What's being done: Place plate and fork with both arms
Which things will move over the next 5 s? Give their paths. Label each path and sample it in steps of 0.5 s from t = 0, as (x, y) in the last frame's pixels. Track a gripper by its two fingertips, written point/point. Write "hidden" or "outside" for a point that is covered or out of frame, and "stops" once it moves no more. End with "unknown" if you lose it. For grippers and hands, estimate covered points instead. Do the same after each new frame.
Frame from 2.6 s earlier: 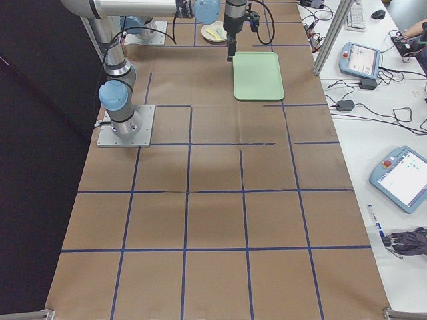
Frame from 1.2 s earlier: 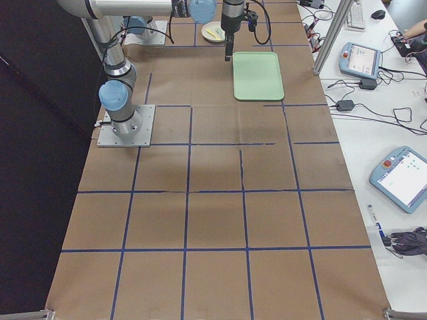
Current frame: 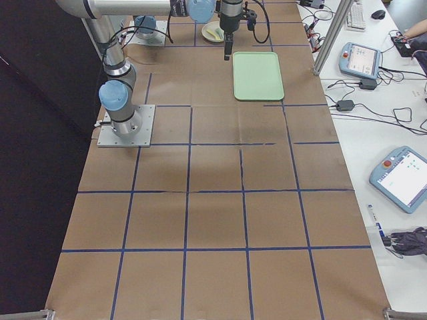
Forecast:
white round plate: (216, 32) (216, 32) (216, 32) (216, 32) (216, 33) (218, 33) (221, 33) (225, 34) (237, 40) (247, 48) (253, 58)
yellow fork: (213, 34) (213, 34) (213, 34) (213, 34) (213, 35) (216, 35) (219, 36) (224, 38) (236, 45) (247, 52) (254, 62)
pale green spoon: (220, 32) (220, 32) (220, 32) (220, 32) (220, 33) (222, 33) (224, 33) (228, 34) (239, 40) (248, 47) (255, 57)
robot's left gripper: (227, 11)/(220, 16) (232, 18)/(224, 23) (231, 22)/(225, 25) (229, 24)/(224, 27) (226, 26)/(225, 27) (226, 26)/(225, 26) (226, 25)/(225, 25) (228, 24)/(228, 24) (233, 29)/(233, 29) (243, 39)/(243, 39) (250, 51)/(250, 51)

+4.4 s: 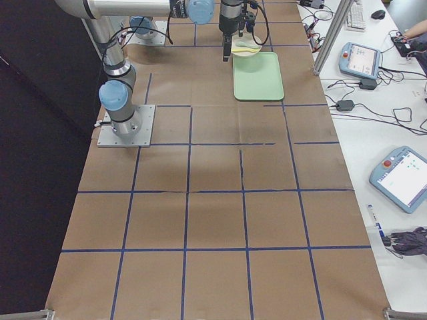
white round plate: (246, 45) (251, 55) (257, 65) (257, 67) stops
yellow fork: (246, 50) (252, 60) (258, 69) (259, 71) stops
pale green spoon: (247, 45) (253, 55) (259, 64) (259, 66) stops
robot's left gripper: (240, 36)/(240, 36) (249, 49)/(249, 50) (249, 56)/(249, 56) (250, 60)/(250, 60) (250, 59)/(250, 60) (248, 51)/(251, 55) (236, 25)/(238, 31) (216, 2)/(217, 10) outside outside outside
robot's right gripper: (225, 48)/(225, 61) (225, 48)/(225, 61) (225, 48)/(225, 61) (225, 48)/(224, 61) (225, 48)/(224, 61) (225, 48)/(225, 61) (225, 48)/(225, 61) (226, 47)/(226, 61) (232, 46)/(232, 59) (242, 43)/(244, 56) (249, 43)/(251, 55)

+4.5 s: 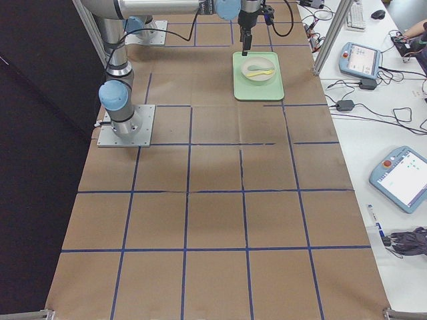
robot's right gripper: (242, 43)/(244, 56) (250, 43)/(251, 55) (255, 45)/(258, 56) (262, 52)/(264, 63) (259, 62)/(261, 72) (259, 68)/(260, 74) (258, 71)/(259, 76) (257, 72)/(258, 78) (257, 73)/(258, 77) (258, 73)/(258, 76) (259, 68)/(260, 70)

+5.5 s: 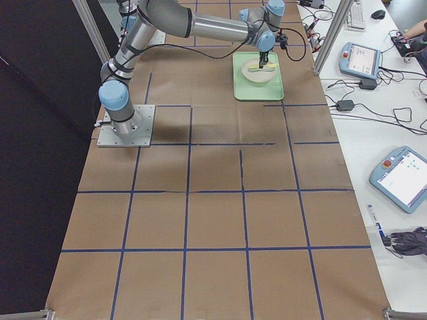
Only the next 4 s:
yellow fork: (264, 66) (264, 79) (263, 88) (261, 92) stops
robot's right gripper: (260, 66)/(261, 68) (262, 78)/(262, 80) (259, 88)/(259, 90) (258, 91)/(258, 94) (261, 83)/(261, 92) (253, 67)/(255, 78) (236, 56)/(236, 69) (222, 49)/(221, 62) (221, 49)/(221, 62)

